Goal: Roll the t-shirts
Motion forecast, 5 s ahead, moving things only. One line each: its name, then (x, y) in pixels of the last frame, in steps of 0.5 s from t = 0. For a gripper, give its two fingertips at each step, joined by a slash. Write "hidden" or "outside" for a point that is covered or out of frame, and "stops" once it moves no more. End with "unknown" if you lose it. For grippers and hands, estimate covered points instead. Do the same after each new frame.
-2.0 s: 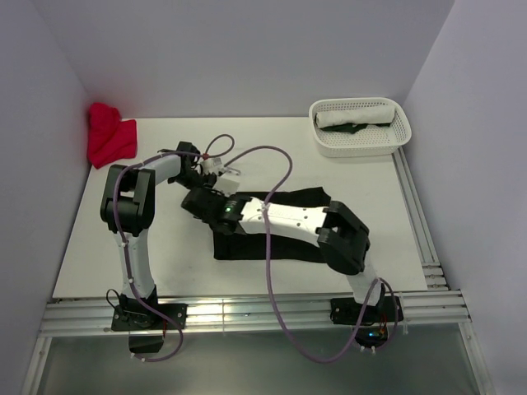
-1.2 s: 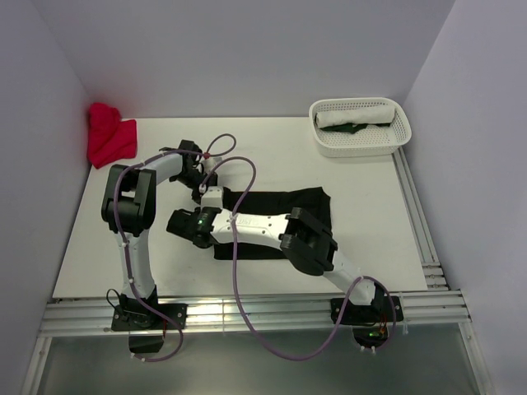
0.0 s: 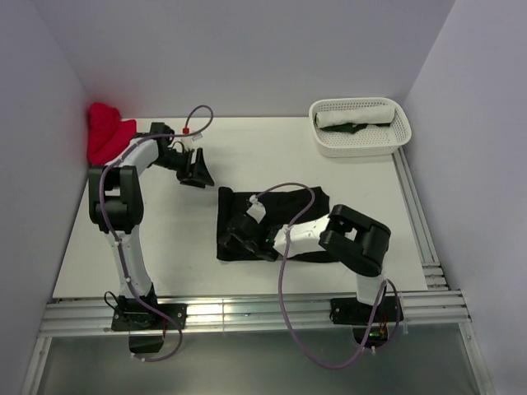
black t-shirt: (273, 226) (270, 227) (266, 228) (264, 228) (263, 228) stops
robot's left gripper: (206, 186)/(214, 184) (211, 206)/(217, 202) (215, 206)/(215, 206) (215, 206)/(215, 206) (215, 206)/(215, 206) (212, 204)/(212, 204) (211, 204)/(212, 204) (207, 198)/(217, 198) (199, 192)/(209, 191) (209, 206)/(214, 203) (213, 206)/(213, 206)
robot's right gripper: (222, 240)/(224, 241) (210, 240)/(212, 242) (213, 239)/(216, 241) (205, 235)/(220, 238) (200, 226)/(215, 227) (201, 226)/(214, 226) (209, 233)/(216, 233) (211, 234)/(214, 234) (212, 233)/(214, 235) (212, 237)/(213, 238) (204, 228)/(215, 234)

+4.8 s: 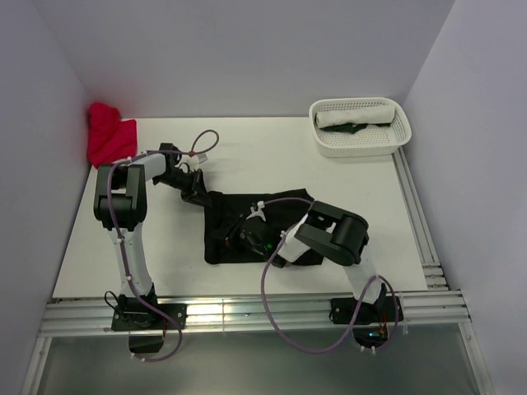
robot's left gripper: (213, 206)/(213, 206) (212, 207)/(212, 207) (211, 208)/(211, 208) (212, 208)/(212, 208) (211, 208)/(214, 209) (207, 183)/(218, 183) (204, 208)/(213, 206) (213, 208)/(213, 208) (215, 208)/(215, 208) stops
robot's right gripper: (211, 234)/(215, 238) (207, 227)/(220, 231) (205, 228)/(218, 229) (204, 229)/(216, 229) (212, 235)/(216, 235) (214, 237)/(217, 237) (209, 235)/(210, 236) (209, 233)/(213, 238) (211, 232)/(225, 238) (201, 229)/(217, 231) (211, 236)/(220, 236)

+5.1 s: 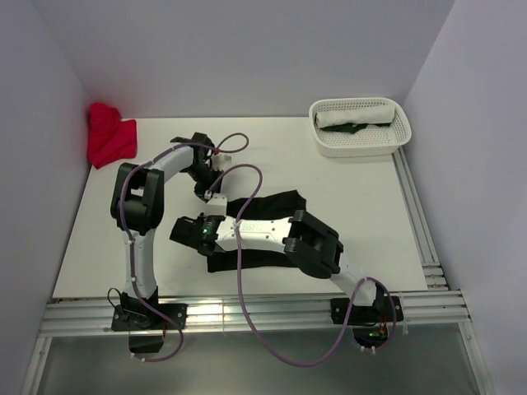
robot's left gripper: (219, 208)/(219, 208) (215, 191)/(225, 191) (204, 199)/(212, 197) (210, 212)/(212, 211) (211, 211)/(212, 210) (212, 209)/(213, 209) (213, 207)/(214, 207) (211, 206)/(217, 206) (206, 184)/(219, 182) (203, 208)/(214, 204) (212, 209)/(212, 208)
robot's right gripper: (212, 237)/(220, 237) (220, 239)/(223, 240) (210, 234)/(211, 235) (208, 232)/(211, 236) (206, 231)/(220, 237) (208, 225)/(224, 228) (202, 234)/(218, 234) (210, 240)/(216, 240) stops

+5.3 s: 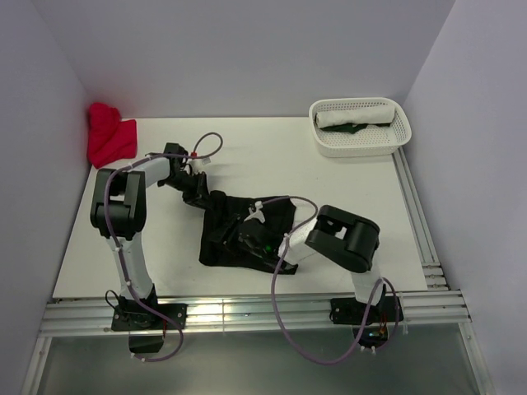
robot's left gripper: (213, 209)/(213, 209) (212, 209)/(212, 209) (213, 209)/(214, 209) (214, 208)/(214, 208) (209, 201)/(223, 202) (205, 191)/(218, 191) (212, 213)/(221, 211) (216, 211)/(216, 211) stops
robot's right gripper: (208, 236)/(215, 242) (200, 232)/(214, 236) (200, 235)/(214, 236) (202, 240)/(216, 240) (209, 244)/(212, 244) (216, 246)/(218, 247) (214, 245)/(214, 246) (210, 242)/(214, 245) (208, 240)/(223, 244) (203, 232)/(216, 234) (206, 234)/(215, 235)

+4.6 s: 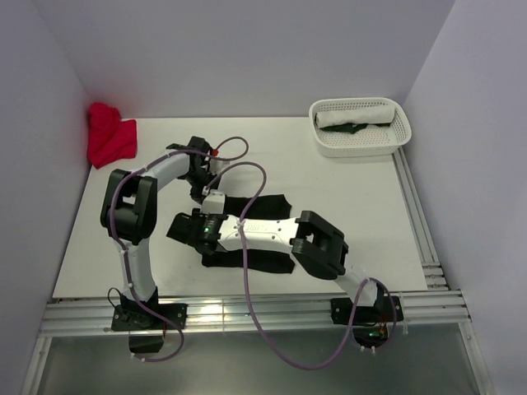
robot's left gripper: (214, 211)/(214, 211) (215, 210)/(215, 210) (210, 191)/(224, 194) (206, 209)/(216, 207) (216, 215)/(216, 215) (211, 214)/(211, 214) (209, 213)/(210, 213) (214, 214)/(215, 214) (216, 214)/(217, 214) (215, 210)/(224, 211) (201, 176)/(215, 174)
robot's right gripper: (201, 232)/(214, 233) (209, 235)/(214, 235) (220, 237)/(223, 238) (217, 239)/(217, 240) (216, 239)/(219, 243) (211, 234)/(224, 240) (203, 234)/(217, 236) (199, 235)/(212, 235) (204, 240)/(216, 240) (212, 244)/(217, 244) (219, 248)/(222, 248)

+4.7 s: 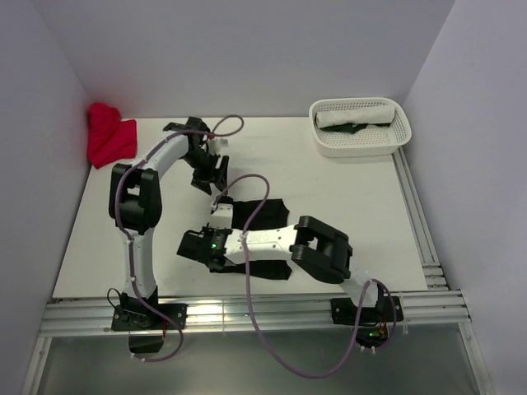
black t-shirt: (249, 237) (245, 238) (242, 239) (239, 240) (236, 241) (234, 243) (233, 245) (234, 246) (236, 248) (249, 252) (248, 253)
robot's left gripper: (212, 193)/(226, 193) (199, 189)/(212, 186) (203, 214)/(213, 211) (204, 212)/(214, 209) (207, 210)/(210, 209) (213, 212)/(213, 212) (213, 212)/(213, 212) (218, 215)/(218, 215) (220, 216)/(220, 216) (218, 198)/(230, 199) (217, 219)/(225, 216)
robot's right gripper: (216, 245)/(220, 245) (217, 245)/(219, 246) (212, 243)/(213, 244) (209, 245)/(210, 246) (207, 242)/(209, 244) (198, 241)/(209, 245) (204, 240)/(220, 244) (202, 235)/(217, 236) (217, 242)/(221, 242) (230, 246)/(232, 247) (229, 248)/(230, 249)

